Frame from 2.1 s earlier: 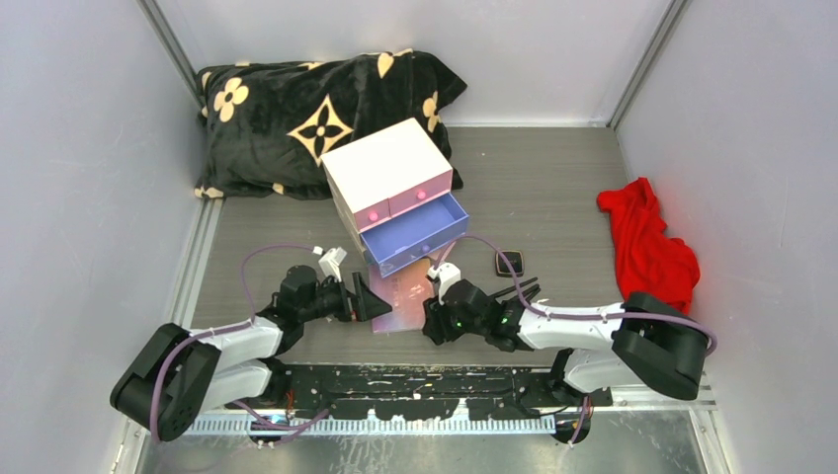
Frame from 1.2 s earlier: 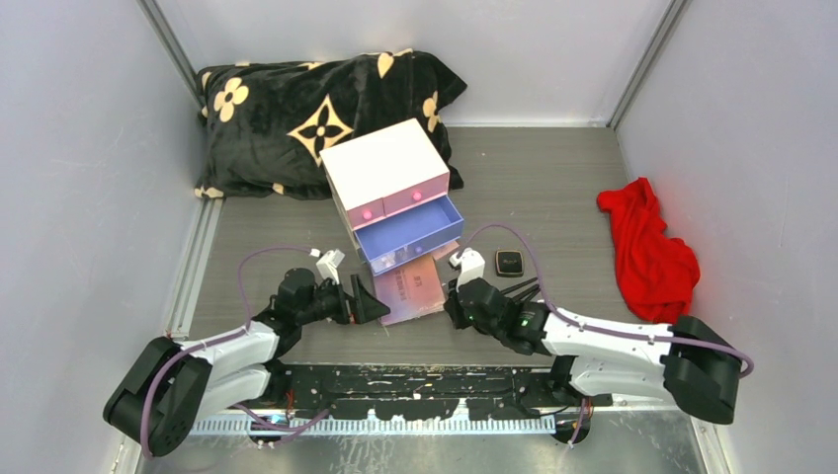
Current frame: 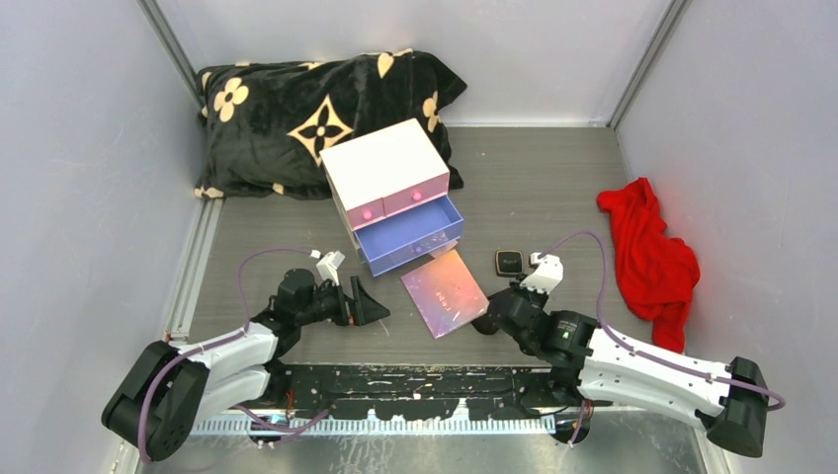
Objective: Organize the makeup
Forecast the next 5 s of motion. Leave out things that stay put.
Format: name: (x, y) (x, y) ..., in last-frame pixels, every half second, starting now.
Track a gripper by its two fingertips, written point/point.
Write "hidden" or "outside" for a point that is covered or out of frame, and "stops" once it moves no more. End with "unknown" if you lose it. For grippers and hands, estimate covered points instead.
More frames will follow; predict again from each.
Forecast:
robot's left gripper: (368, 310)/(388, 310) (369, 310)/(389, 311) (366, 309)/(387, 309) (366, 306)/(387, 307) (366, 307)/(387, 308) (365, 308)/(387, 308) (365, 309)/(387, 309) (376, 309)/(398, 311) (402, 307)/(424, 312) (417, 300)/(436, 304) (410, 298)/(431, 302)
robot's right gripper: (507, 292)/(507, 292) (471, 285)/(503, 284) (465, 262)/(494, 259) (465, 271)/(491, 267) (457, 287)/(480, 284) (458, 280)/(479, 279) (456, 276)/(475, 275) (456, 276)/(475, 276) (458, 281)/(477, 280) (457, 284)/(475, 284) (458, 291)/(467, 291)

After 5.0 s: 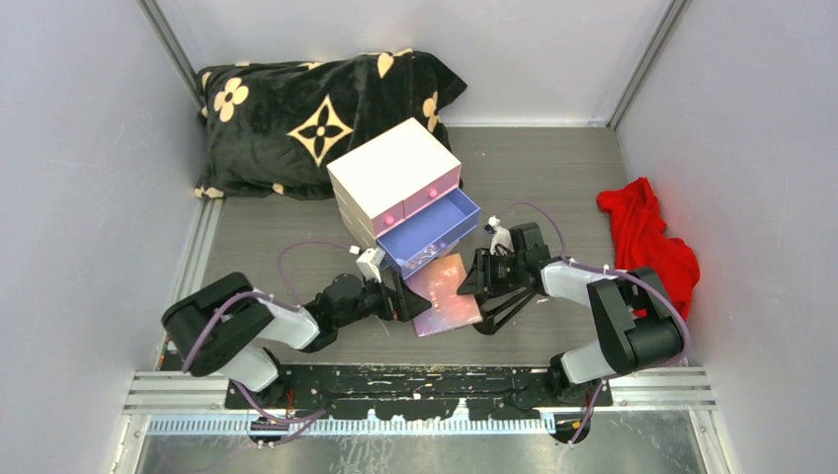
pink and purple makeup palette: (443, 295) (440, 293) (432, 289) (456, 296) (477, 288) (492, 251) (501, 229) (480, 230) (460, 230) (454, 233) (455, 237)
robot's left gripper: (408, 297)/(431, 302) (408, 295)/(432, 300) (405, 293)/(430, 297) (404, 303)/(429, 310) (396, 304)/(422, 310) (393, 305)/(419, 313) (391, 306)/(417, 315) (381, 313)/(407, 324) stops
robot's right gripper: (457, 292)/(466, 293) (450, 298)/(458, 299) (445, 285)/(447, 285) (466, 297)/(470, 297) (486, 294)/(490, 294) (499, 253)/(503, 253) (515, 231)/(517, 233) (501, 221)/(502, 225) (465, 234)/(468, 237) (456, 239)/(459, 242) (462, 243)/(465, 247)

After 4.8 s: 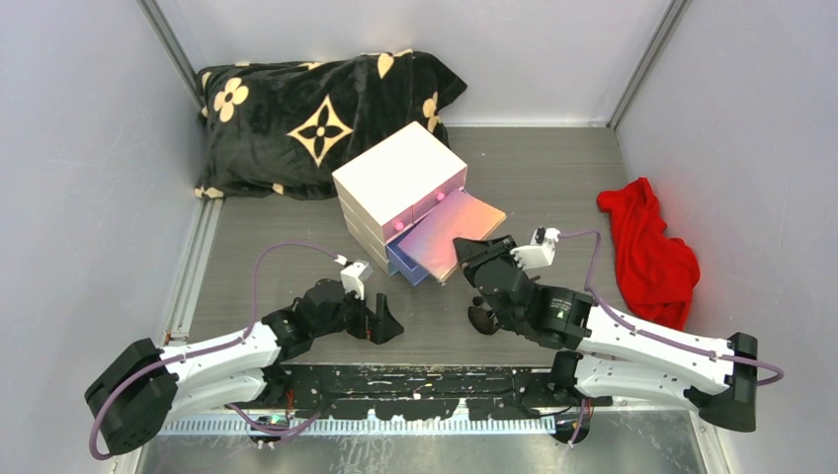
pink and purple makeup palette: (452, 236) (457, 237) (443, 232) (442, 233) (438, 235) (436, 234) (436, 233) (436, 233) (432, 233) stops
robot's right gripper: (457, 240)/(460, 243) (456, 240)/(459, 244) (442, 228)/(448, 237) (429, 216)/(438, 230) (434, 218)/(448, 235) (469, 228)/(472, 234) (469, 249)/(469, 250) (457, 243)/(457, 243) (456, 236)/(456, 236) (448, 232)/(448, 232) (461, 217)/(484, 223)

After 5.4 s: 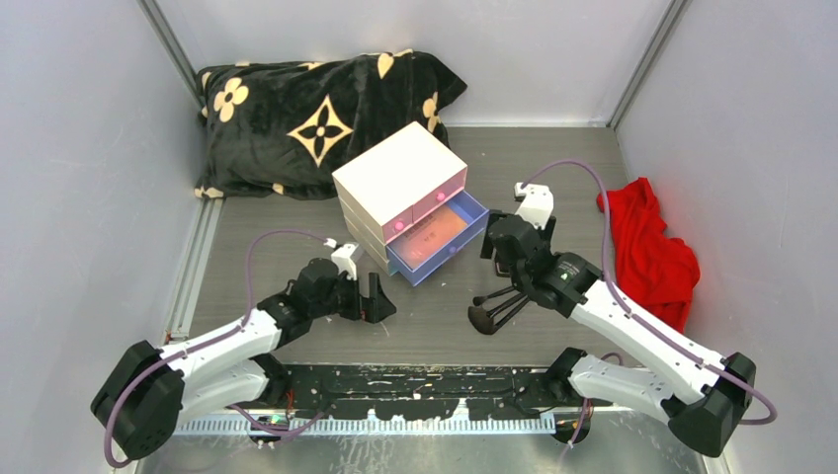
small black square compact: (509, 263) (509, 263) (509, 263) (509, 263) (510, 265) (512, 268) (503, 256) (481, 237) (459, 222) (438, 226) (436, 227)
robot's right gripper: (492, 236)/(525, 239) (497, 266)/(531, 271) (492, 271)/(528, 277) (495, 258)/(530, 264) (495, 256)/(527, 262) (498, 256)/(524, 262) (503, 232)/(531, 239) (491, 192)/(519, 198) (444, 207)/(472, 208) (419, 215)/(446, 215) (419, 217)/(446, 216)

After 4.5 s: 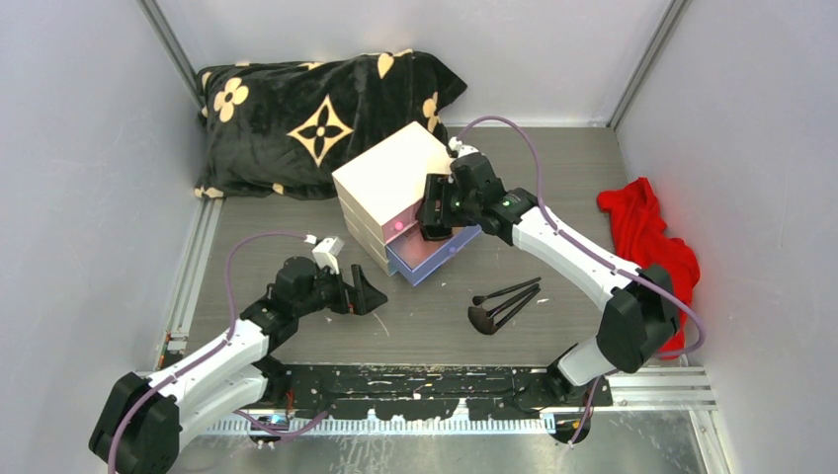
robot's left gripper: (360, 292)/(385, 295) (359, 294)/(385, 298) (359, 294)/(385, 298) (359, 293)/(385, 297) (359, 295)/(385, 298) (358, 293)/(385, 296) (358, 290)/(385, 293) (359, 289)/(385, 292) (355, 286)/(381, 288) (361, 275)/(384, 278) (372, 288)/(380, 288)
robot's right gripper: (418, 216)/(445, 216) (420, 217)/(447, 216) (424, 215)/(453, 213) (429, 219)/(462, 215) (453, 205)/(491, 201) (482, 272)/(518, 268) (460, 281)/(489, 274) (448, 276)/(476, 269) (446, 269)/(474, 262) (456, 272)/(483, 265) (459, 271)/(487, 265)

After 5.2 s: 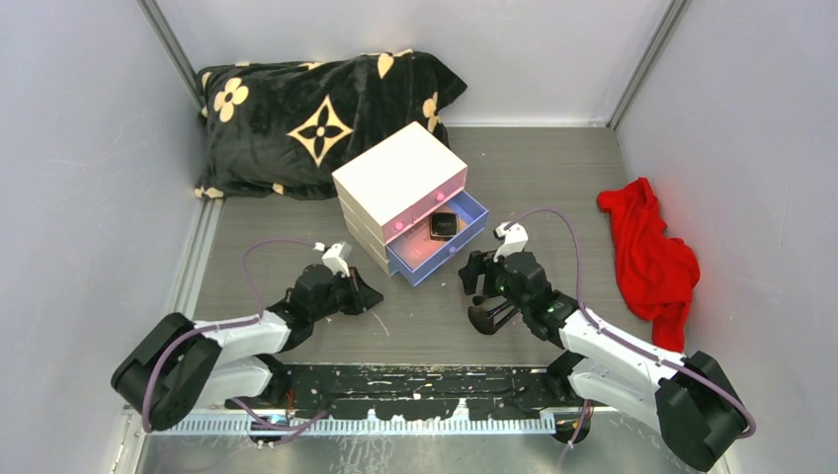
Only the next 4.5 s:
pink and purple makeup palette: (426, 233) (426, 233) (421, 226) (416, 218) (411, 211) (419, 218) (418, 217) (416, 216) stops
small black square compact: (443, 225) (443, 225) (437, 222) (431, 219) (426, 216) (438, 215) (438, 213) (437, 211) stops
pink and white organizer with blue drawer: (409, 202) (409, 202) (409, 195) (409, 189) (410, 182) stops
robot's left gripper: (381, 294)/(382, 294) (401, 278)/(401, 278) (386, 270)/(386, 270) (376, 253)/(376, 253) (356, 245)/(376, 236) (336, 239)/(363, 234) (332, 252)/(361, 246) stops
robot's right gripper: (460, 271)/(489, 265) (460, 271)/(489, 265) (462, 270)/(490, 263) (460, 275)/(489, 268) (454, 279)/(484, 269) (444, 270)/(476, 258) (443, 273)/(474, 262) (437, 260)/(468, 250) (432, 255)/(463, 244) (431, 259)/(459, 250)

